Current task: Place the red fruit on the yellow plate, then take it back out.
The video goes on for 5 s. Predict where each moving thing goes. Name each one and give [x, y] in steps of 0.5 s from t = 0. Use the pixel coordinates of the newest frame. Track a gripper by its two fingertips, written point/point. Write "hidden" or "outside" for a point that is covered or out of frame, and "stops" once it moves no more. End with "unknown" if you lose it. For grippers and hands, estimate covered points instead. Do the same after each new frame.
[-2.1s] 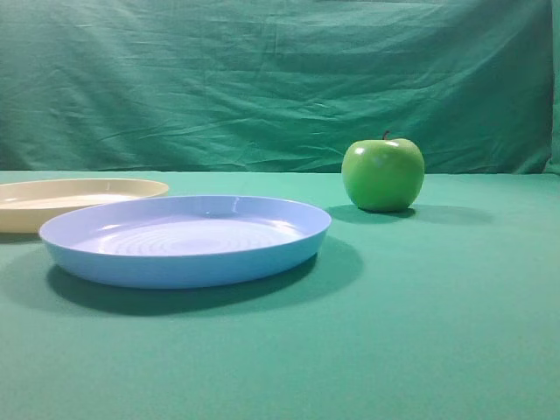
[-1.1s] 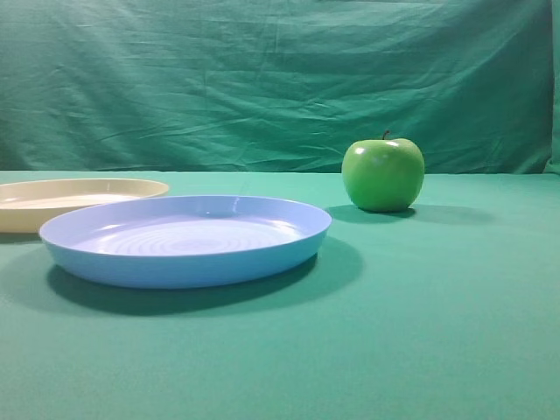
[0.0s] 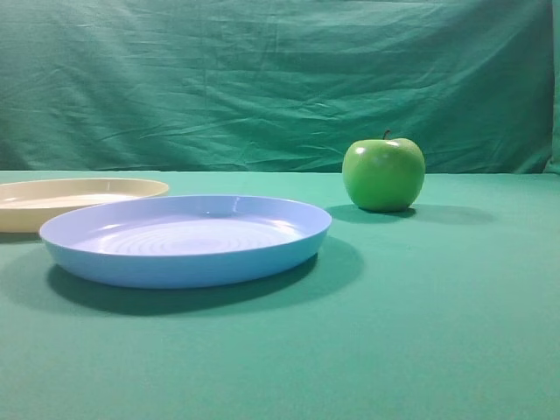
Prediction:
red fruit: hidden hidden hidden hidden [549, 131] hidden hidden [77, 153] [72, 185] stops
black robot gripper: outside outside outside outside [539, 156]/[558, 147] outside outside [40, 153]/[108, 148] [24, 171]/[115, 169] outside outside

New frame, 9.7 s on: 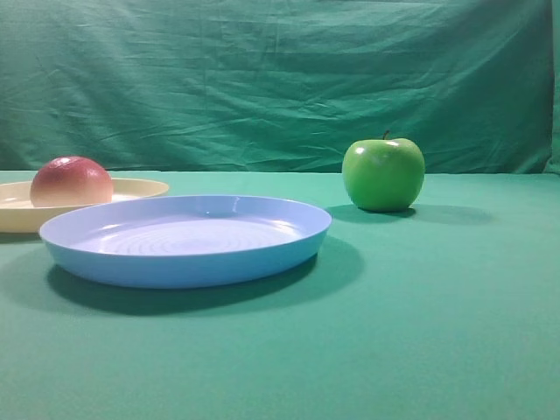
black robot gripper: outside outside outside outside [108, 76]/[127, 77] [35, 146]/[97, 139] [26, 193]/[111, 180] [41, 206]/[110, 196] outside outside outside

